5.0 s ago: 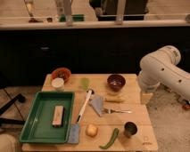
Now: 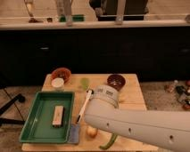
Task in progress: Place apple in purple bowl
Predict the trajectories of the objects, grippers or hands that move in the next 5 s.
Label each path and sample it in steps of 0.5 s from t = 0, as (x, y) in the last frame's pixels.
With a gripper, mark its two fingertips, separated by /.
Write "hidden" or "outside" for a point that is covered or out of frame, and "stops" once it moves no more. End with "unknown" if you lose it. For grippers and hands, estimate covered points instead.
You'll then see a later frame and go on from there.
robot's right gripper: (118, 134)/(100, 112) (112, 136)/(95, 115) (107, 137)/(90, 116) (105, 137)/(89, 117) (104, 137)/(88, 117) (103, 136)/(87, 117) (101, 135)/(85, 117) (99, 134)/(83, 117) (98, 133)/(82, 116) (97, 131)/(81, 115) (94, 130)/(78, 115)

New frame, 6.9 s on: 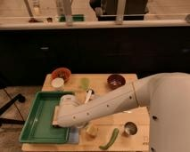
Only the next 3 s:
robot's right gripper: (94, 135)/(79, 120) (96, 136)/(79, 122) (97, 137)/(78, 127) (98, 136)/(79, 128) (99, 142)/(79, 135) (99, 142)/(79, 135) (100, 142)/(80, 135)

